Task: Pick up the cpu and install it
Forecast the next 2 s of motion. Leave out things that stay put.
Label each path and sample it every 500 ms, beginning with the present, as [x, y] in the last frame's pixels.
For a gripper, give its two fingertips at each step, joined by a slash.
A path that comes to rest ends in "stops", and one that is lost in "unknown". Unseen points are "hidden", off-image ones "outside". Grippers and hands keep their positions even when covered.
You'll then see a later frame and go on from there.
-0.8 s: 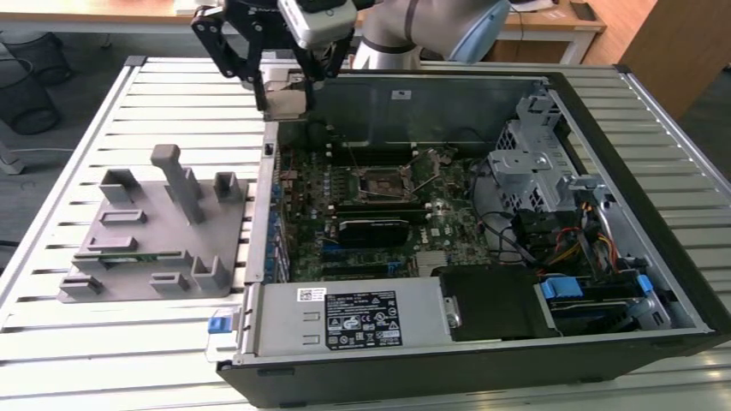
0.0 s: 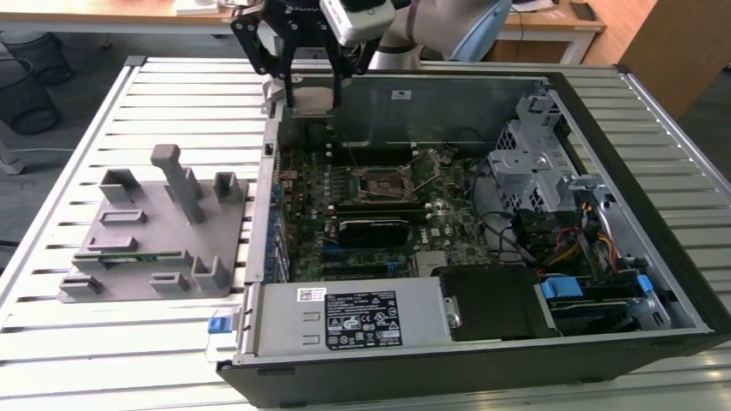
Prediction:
square silver cpu: [313, 102] [332, 102] [352, 103] [370, 104] [382, 105]
gripper: [335, 108]/[296, 107] [352, 107]/[315, 107] [370, 108]/[334, 108] [388, 109]/[352, 109] [405, 110]/[370, 110]

